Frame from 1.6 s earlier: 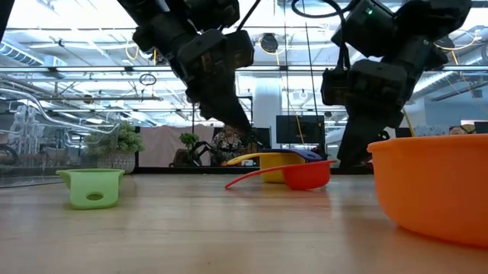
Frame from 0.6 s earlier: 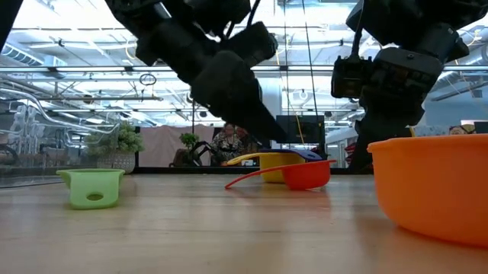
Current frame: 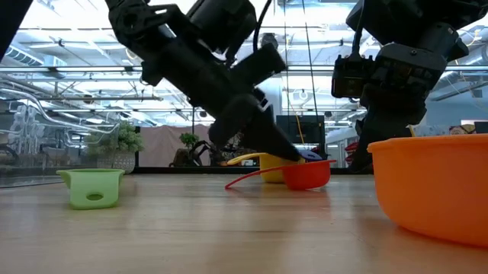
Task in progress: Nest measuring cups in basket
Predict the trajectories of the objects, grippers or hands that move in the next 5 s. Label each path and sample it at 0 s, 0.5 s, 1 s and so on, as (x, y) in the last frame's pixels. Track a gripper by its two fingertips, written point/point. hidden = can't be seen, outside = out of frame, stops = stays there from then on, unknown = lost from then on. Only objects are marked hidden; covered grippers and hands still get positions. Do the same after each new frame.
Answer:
red measuring cup: (299, 175) (305, 176) (312, 177) (316, 178) stops
large blue measuring cup: hidden hidden hidden hidden hidden hidden hidden hidden (463, 30) (456, 57) (438, 52)
robot's left gripper: (297, 158)/(297, 159) (314, 171)/(314, 171) (325, 132)/(325, 132) (310, 32)/(310, 31) (273, 9)/(274, 8) (260, 27)/(260, 27) (245, 42)/(245, 42) (239, 47)/(239, 46) (227, 58)/(227, 58) (206, 16)/(207, 15) outside
robot's right gripper: (355, 158)/(353, 169) (359, 159)/(356, 170) (364, 148)/(359, 161) outside/(486, 113) outside outside outside outside (482, 64)/(481, 64) (419, 80)/(419, 80) (354, 49)/(354, 49)

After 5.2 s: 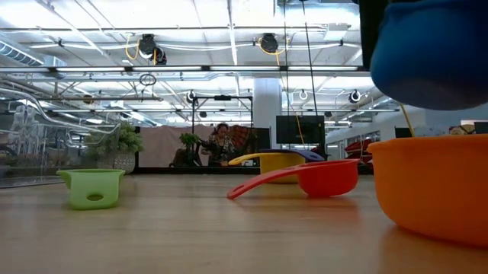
large blue measuring cup: (435, 53) (424, 42) (434, 90) (444, 137) (450, 166) stops
robot's right gripper: (373, 74)/(373, 74) (359, 62)/(359, 62) (378, 100)/(374, 100) (405, 99)/(347, 98) (411, 114)/(358, 111) (316, 64)/(292, 70) (345, 120)/(333, 119) (359, 76)/(353, 84) stops

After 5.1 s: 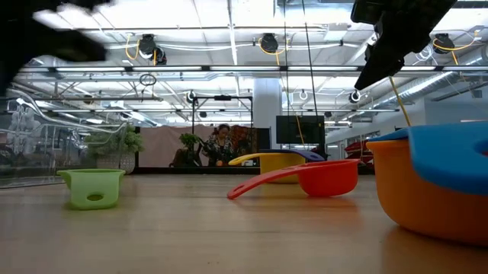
teal measuring cup: hidden (177, 103) (183, 152) (189, 160) (192, 165) stops
robot's left gripper: outside (191, 108)/(190, 108) (197, 154)/(196, 154) (213, 155)/(206, 157) (227, 110)/(219, 115) (227, 48)/(229, 42) (231, 28)/(235, 24) outside outside outside (243, 8)/outside
robot's right gripper: (361, 76)/(356, 85) (371, 70)/(364, 81) (377, 67)/(369, 79) (376, 67)/(369, 79) (357, 63)/(353, 75) (320, 95)/(325, 104) (299, 122)/(299, 124) (291, 135)/(291, 138) (287, 157)/(288, 158) (284, 144)/(284, 145) (281, 155)/(281, 156)

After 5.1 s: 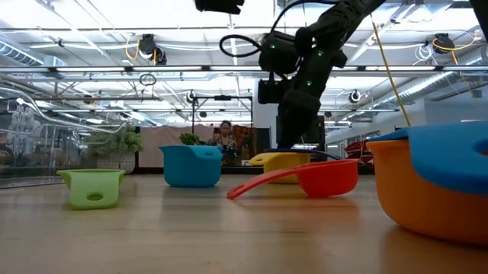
yellow measuring cup: (284, 167) (297, 162) (249, 97) (207, 106) (203, 122) (199, 138) (195, 152) (193, 155) stops
dark purple measuring cup: (293, 159) (305, 155) (258, 91) (217, 97) (212, 114) (207, 131) (203, 145) stops
robot's left gripper: (240, 13)/(243, 4) (223, 18)/(224, 10) (193, 9)/(196, 1) outside outside outside outside (161, 5)/outside (139, 57)/(140, 48) (145, 98)/(146, 93) (143, 104)/(143, 104)
robot's right gripper: (279, 156)/(279, 157) (295, 171)/(295, 171) (243, 101)/(242, 101) (203, 108)/(202, 108) (196, 127)/(196, 127) (194, 135)/(193, 135) (195, 148)/(195, 148) (213, 97)/(213, 98) (255, 133)/(255, 133) (259, 147)/(258, 146) (258, 146)/(258, 146)

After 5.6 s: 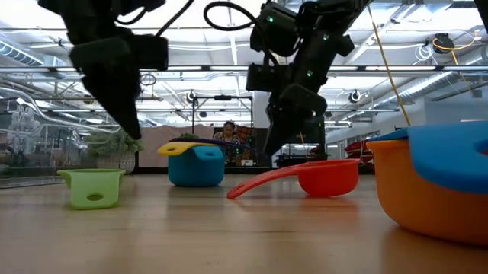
teal measuring cup: (196, 165) (193, 165) (191, 165) (191, 165) (191, 165) (191, 165) (191, 165) (191, 165) (222, 165) (254, 166) (286, 166)
yellow measuring cup: (192, 157) (188, 157) (184, 157) (184, 157) (184, 157) (184, 157) (184, 157) (184, 157) (217, 158) (249, 158) (282, 159)
dark purple measuring cup: (203, 148) (201, 148) (199, 148) (199, 148) (199, 148) (199, 148) (199, 148) (199, 148) (231, 149) (262, 150) (294, 151)
robot's left gripper: (140, 139)/(140, 139) (148, 139)/(148, 139) (159, 136)/(159, 136) (154, 123)/(154, 123) (132, 139)/(131, 139) (140, 135)/(140, 135) (164, 56)/(164, 55) (159, 14)/(159, 12) stops
robot's right gripper: (266, 157)/(266, 157) (251, 154)/(251, 154) (236, 145)/(236, 145) (240, 149)/(240, 149) (225, 120)/(225, 120) (195, 100)/(195, 100) (191, 123)/(191, 123) (188, 146)/(188, 146) (211, 169)/(211, 169) (248, 178)/(248, 178) (276, 161)/(276, 161)

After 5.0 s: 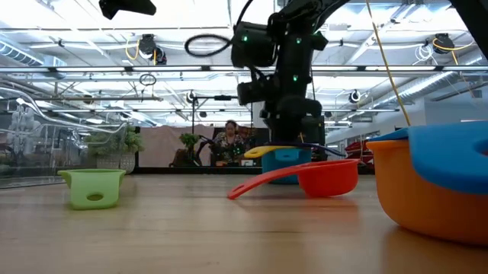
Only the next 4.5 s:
dark purple measuring cup: (294, 151) (292, 151) (290, 151) (289, 151) (289, 151) (286, 152) (281, 153) (276, 153) stops
robot's left gripper: (157, 14)/(157, 12) (157, 39)/(157, 38) (187, 106)/(187, 106) (211, 150)/(211, 151) (236, 177)/(237, 178) (260, 159)/(261, 159) (259, 159)/(261, 159) (259, 159)/(261, 158) (251, 165)/(252, 165) (235, 63)/(236, 61)
robot's right gripper: (276, 161)/(276, 161) (278, 109)/(278, 109) (327, 148)/(327, 148) (334, 161)/(334, 161) (335, 161)/(335, 161) (318, 158)/(318, 158) (299, 152)/(299, 152) (284, 145)/(284, 145) (286, 114)/(286, 114) (324, 62)/(323, 63)

